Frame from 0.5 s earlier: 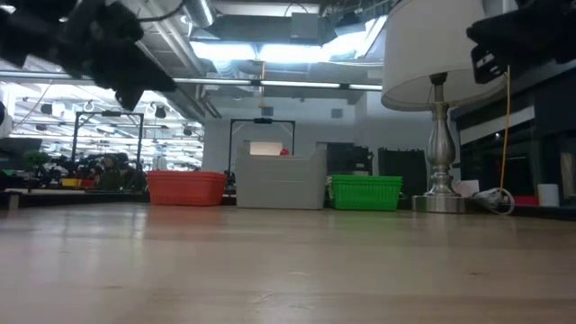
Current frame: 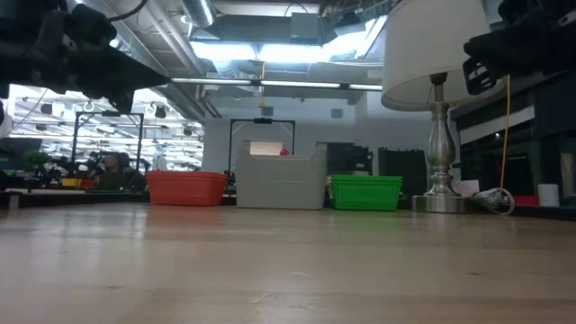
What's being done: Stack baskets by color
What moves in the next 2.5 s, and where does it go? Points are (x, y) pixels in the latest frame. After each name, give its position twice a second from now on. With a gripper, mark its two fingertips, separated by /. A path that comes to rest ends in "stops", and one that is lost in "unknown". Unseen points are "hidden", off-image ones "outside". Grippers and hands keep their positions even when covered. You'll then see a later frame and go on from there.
robot's right gripper: (469, 44)/(464, 47) (449, 72)/(446, 75) (435, 97)/(435, 97) (442, 84)/(441, 85) stops

